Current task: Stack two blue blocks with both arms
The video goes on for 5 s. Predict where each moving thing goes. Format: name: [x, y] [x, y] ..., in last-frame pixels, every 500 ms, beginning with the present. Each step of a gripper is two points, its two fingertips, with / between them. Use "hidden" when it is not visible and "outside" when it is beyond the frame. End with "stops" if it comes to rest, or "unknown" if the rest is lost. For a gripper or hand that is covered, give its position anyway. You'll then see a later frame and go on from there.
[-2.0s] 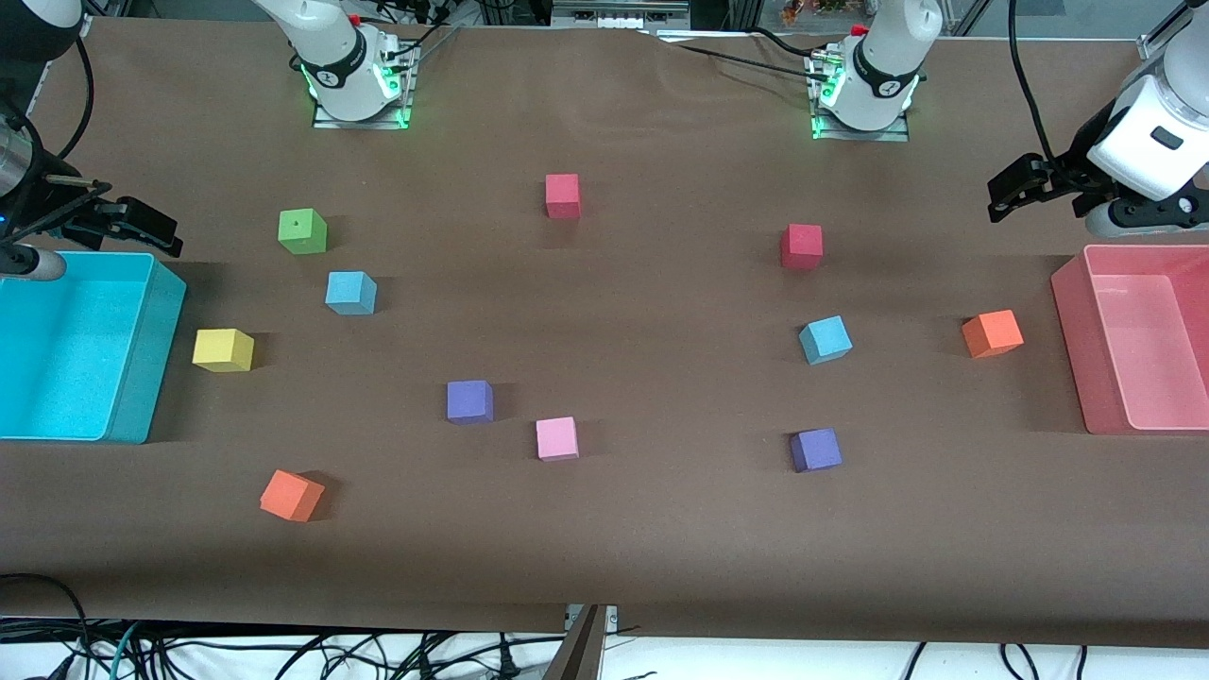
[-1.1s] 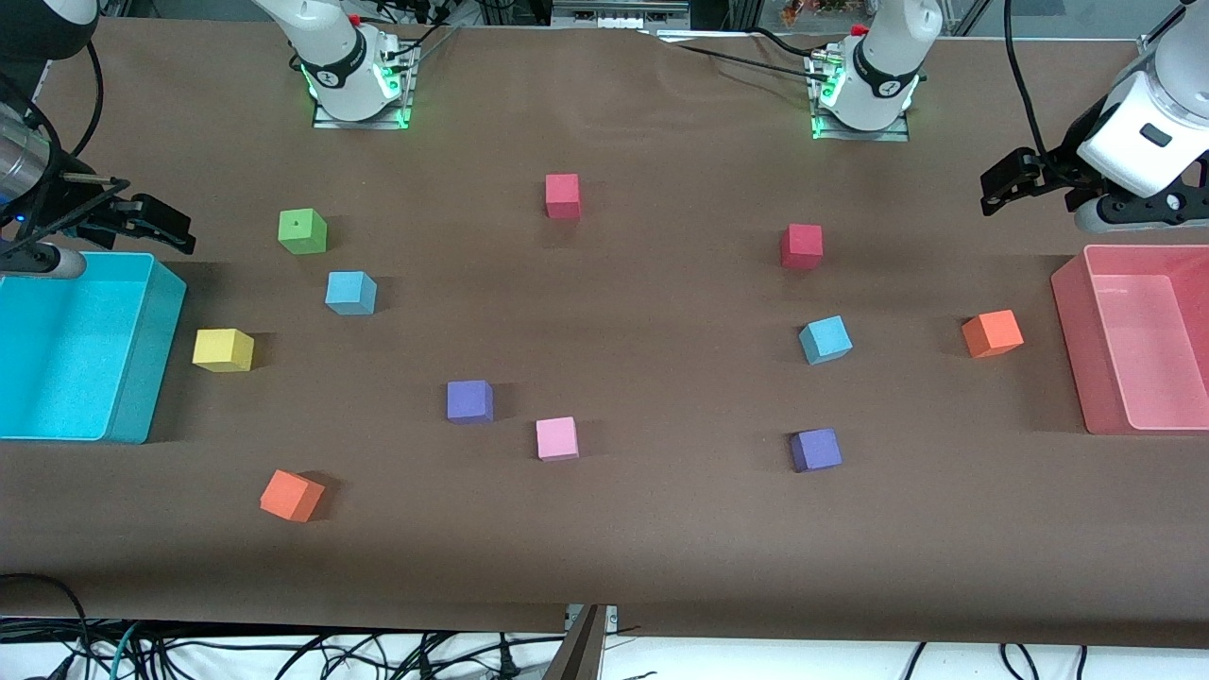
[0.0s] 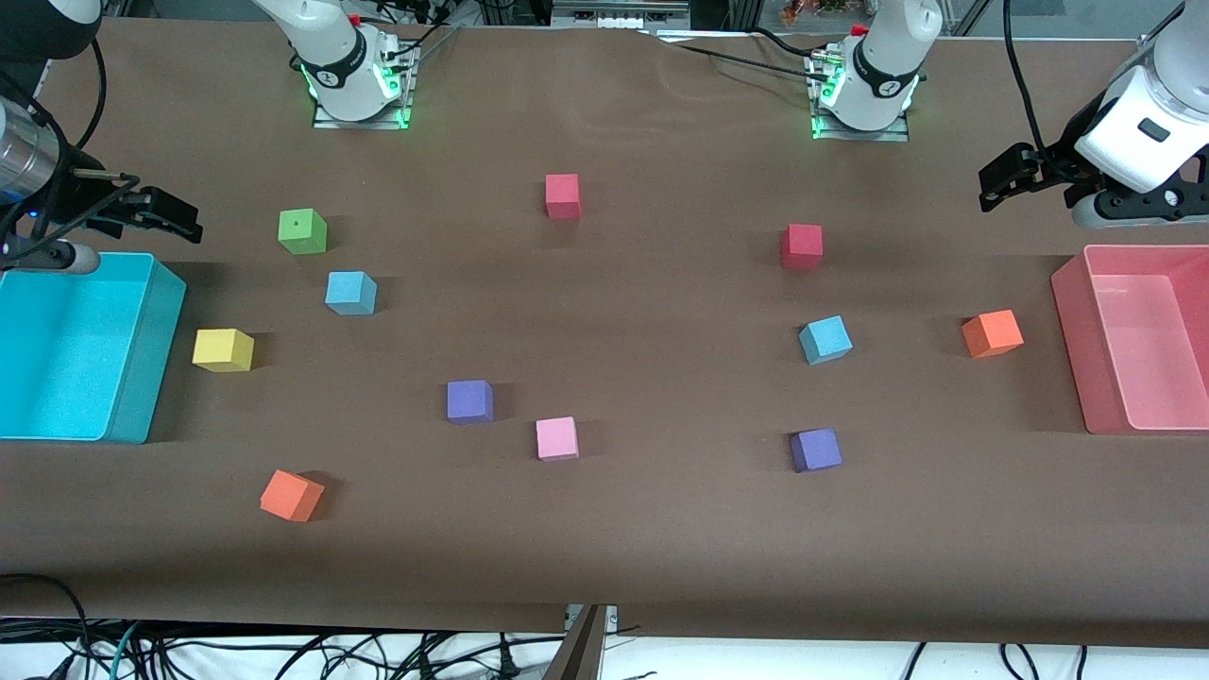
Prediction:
light blue block: [350, 291] [350, 291] [350, 291] [350, 291] [350, 291] [365, 291] [443, 310] [530, 346] [567, 358] stops
robot's right gripper: [124, 232]/[196, 237] [179, 229]/[247, 230] [262, 274]/[318, 275] [314, 290]/[363, 290] [330, 298]/[373, 297] [342, 299]/[373, 298] [415, 304]/[451, 303] [533, 346]/[566, 345] [554, 359]/[586, 359] [550, 357]/[600, 356] [508, 340]/[564, 339]

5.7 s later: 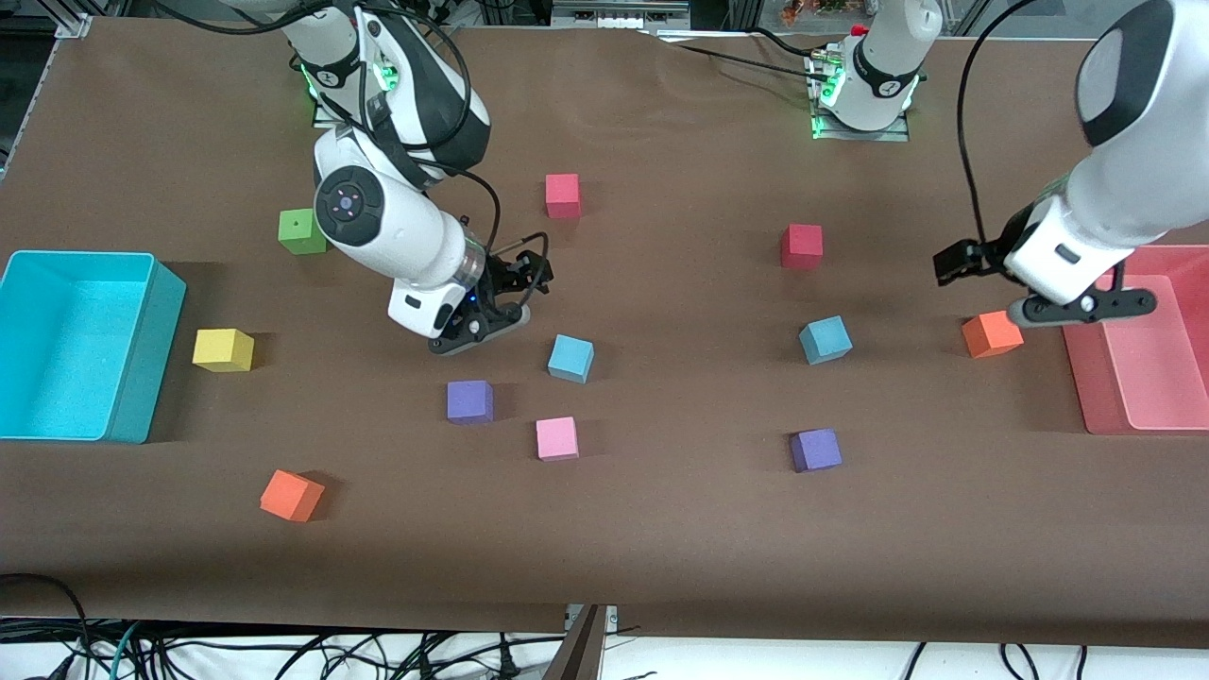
light blue block: [826, 340] [826, 340] [826, 340] [826, 340] [826, 340] [813, 339] [774, 336] hidden hidden hidden [576, 346]
robot's left gripper: [941, 279]/[1012, 274] [890, 326]/[953, 317] [822, 361]/[873, 350] [807, 360]/[854, 349] [808, 354]/[851, 344] [814, 350]/[844, 344] [735, 332]/[768, 334] [622, 331]/[654, 336] [605, 351]/[637, 356] [575, 337]/[606, 343] [561, 332]/[591, 339]
robot's right gripper: [490, 311]/[542, 289] [501, 320]/[540, 288] [519, 337]/[550, 301] [538, 356]/[567, 317] [543, 362]/[570, 322] stops

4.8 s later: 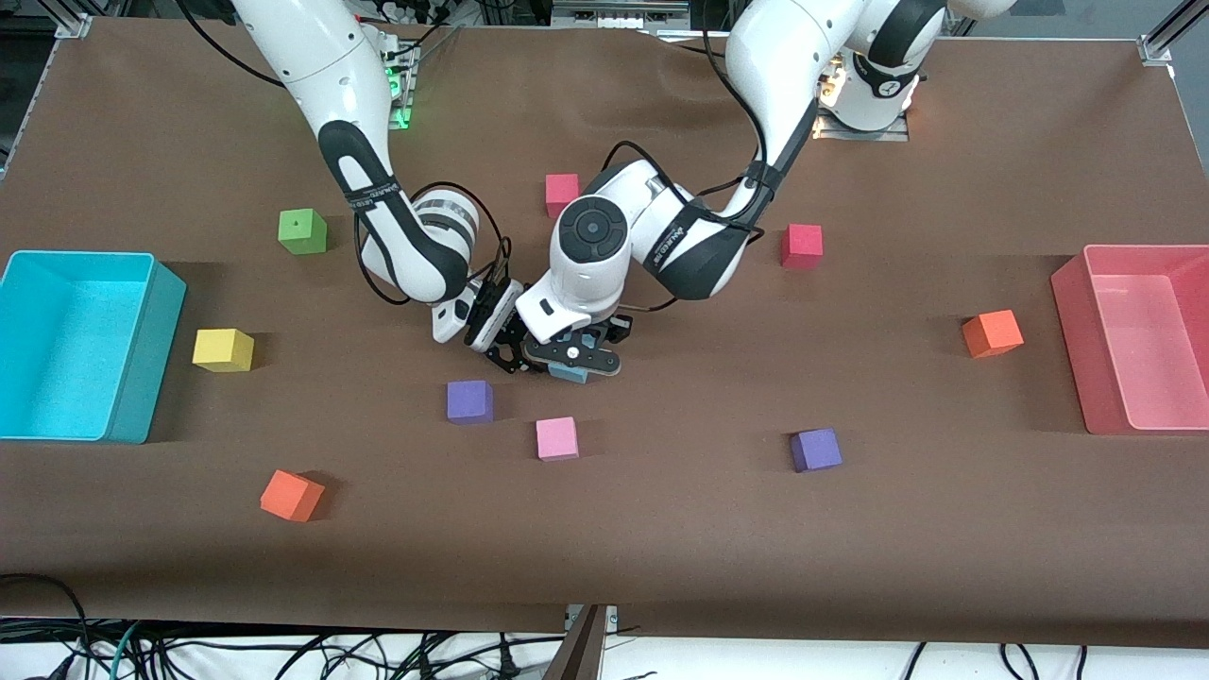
robot's left gripper: [564, 333]/[594, 339] [559, 340]/[588, 347] [554, 347]/[583, 353] [554, 350]/[583, 357] [548, 348]/[593, 357] [540, 344]/[593, 354] [566, 337]/[625, 343] [737, 307]/[801, 300] [915, 262]/[984, 258] [981, 223]/[1054, 218] [982, 223]/[1055, 218]
robot's right gripper: [543, 368]/[569, 327] [543, 368]/[569, 327] [543, 368]/[569, 327] [543, 368]/[569, 327] [543, 368]/[569, 327] [542, 368]/[568, 326] [508, 341]/[535, 301] [477, 301]/[508, 267] [450, 262]/[476, 236] [323, 235]/[359, 210] [165, 229]/[230, 221]

